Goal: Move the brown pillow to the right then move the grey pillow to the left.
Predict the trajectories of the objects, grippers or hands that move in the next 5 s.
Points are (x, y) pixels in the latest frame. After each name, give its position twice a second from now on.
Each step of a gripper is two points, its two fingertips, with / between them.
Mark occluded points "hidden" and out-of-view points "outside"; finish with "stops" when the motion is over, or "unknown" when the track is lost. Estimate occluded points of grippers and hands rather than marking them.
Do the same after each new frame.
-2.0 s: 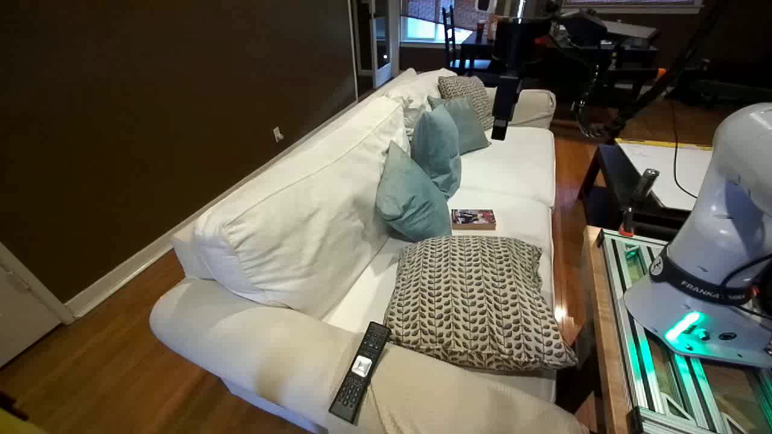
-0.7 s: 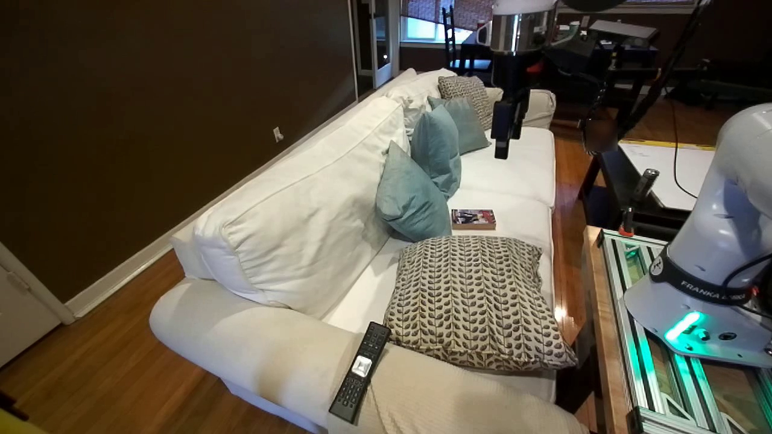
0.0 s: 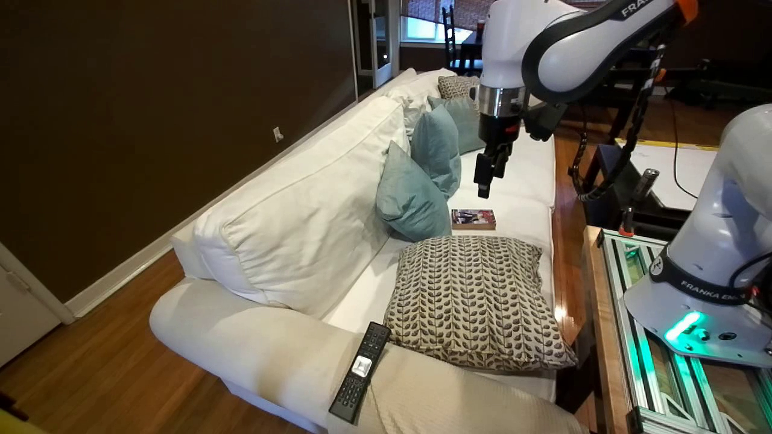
gripper: (498, 177)/(484, 196) (497, 177)/(484, 197) (500, 180)/(485, 198) (491, 203)/(478, 221) (474, 228)/(466, 248) (468, 252)/(462, 273) (467, 264)/(460, 285) (463, 275)/(461, 283) (460, 276)/(460, 276) (461, 233)/(452, 244) (462, 220)/(444, 236)

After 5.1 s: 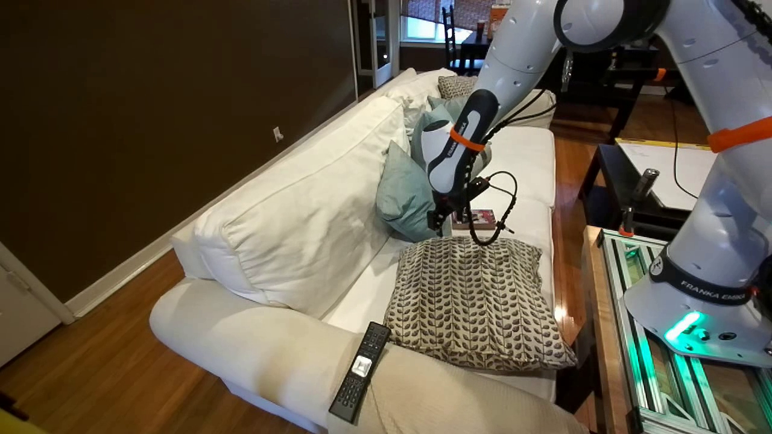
gripper: (460, 221)/(442, 235) (444, 231)/(424, 242) (440, 246)/(422, 258) (436, 253)/(423, 262) (428, 257)/(426, 258) (433, 248)/(433, 248) (449, 225)/(449, 225) (466, 199)/(464, 202) (471, 196)/(458, 203) (474, 193)/(456, 202) (458, 206)/(441, 216)

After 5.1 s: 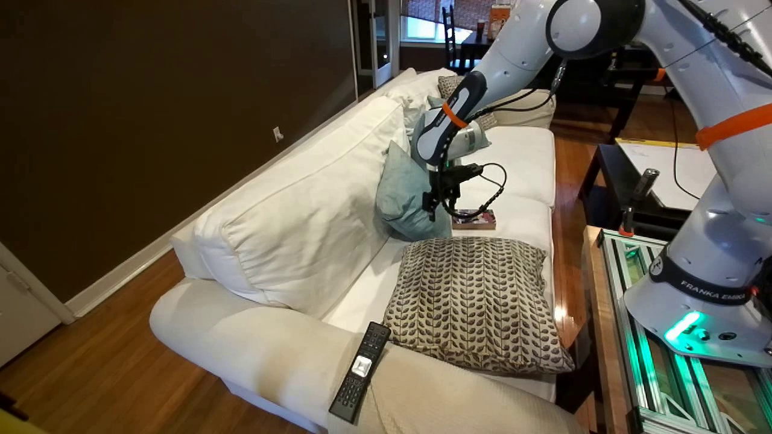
brown leaf-patterned pillow: (470, 305) (470, 305) (469, 305) (468, 305) (469, 305) (470, 303) (473, 297) (474, 281) (472, 257) (470, 233) (466, 213)
gripper: (452, 211)/(435, 220) (439, 229)/(422, 239) (432, 243)/(414, 253) (430, 252)/(419, 258) (427, 251)/(425, 252) (430, 241)/(429, 242) (438, 228)/(437, 230) (444, 204)/(443, 206) (449, 178)/(448, 179) (462, 155)/(461, 157) (461, 136)/(460, 138)

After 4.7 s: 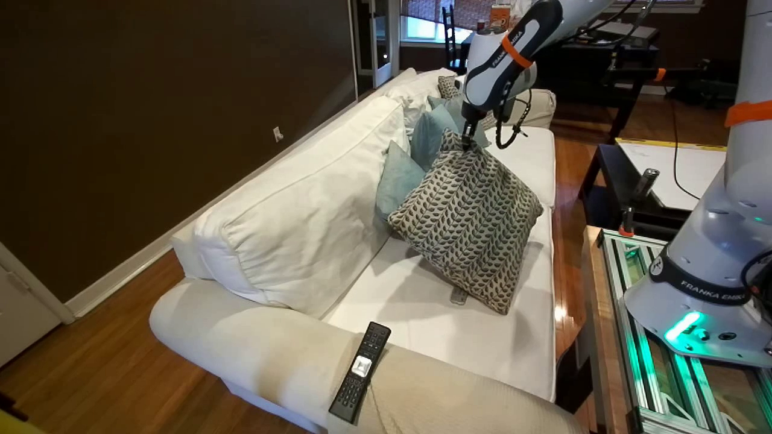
brown leaf-patterned pillow: (469, 222) (464, 205) (462, 198) (464, 203) (462, 207) stops
gripper: (467, 146)/(466, 148) (457, 128)/(456, 130) (460, 127)/(458, 130) (451, 119)/(442, 131) (442, 140)/(426, 150) (441, 141)/(425, 150) (432, 150)/(416, 158) (419, 169)/(402, 177) (411, 174)/(393, 183) (406, 179)/(390, 188) (399, 185)/(393, 188)

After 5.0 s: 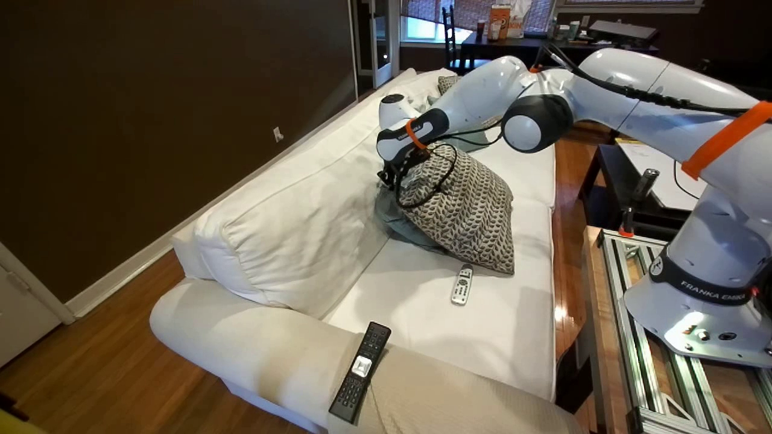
grey-blue pillow: (408, 210) (406, 209) (404, 207) (394, 212) (380, 212) (377, 217) (368, 226) (356, 242) (349, 266) stops
gripper: (399, 185)/(393, 188) (394, 186)/(393, 186) (396, 176)/(395, 176) (387, 165)/(386, 165) (374, 158)/(373, 158) (376, 164)/(375, 164) (363, 177)/(362, 177) (354, 187)/(353, 187) (353, 183)/(348, 179) (378, 160)/(365, 155) (401, 157)/(386, 162)

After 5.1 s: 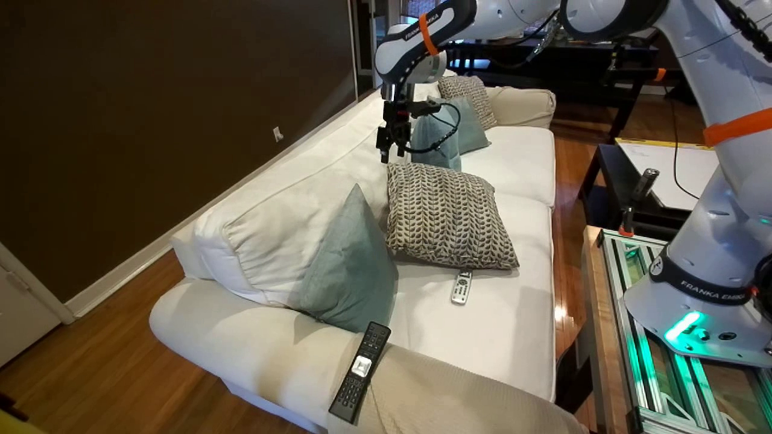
brown leaf-patterned pillow: (448, 218) (448, 218) (448, 218) (448, 218) (448, 218) (448, 220) (446, 220) (443, 218) (440, 217) (428, 215) (417, 207)
gripper: (401, 156)/(387, 163) (404, 158)/(389, 169) (417, 164)/(400, 175) (423, 175)/(403, 185) (420, 186)/(400, 196) (420, 196)/(406, 204) (413, 199)/(409, 200) (407, 194)/(407, 194) (407, 179)/(406, 179) (402, 163)/(401, 163) (399, 151)/(399, 151)

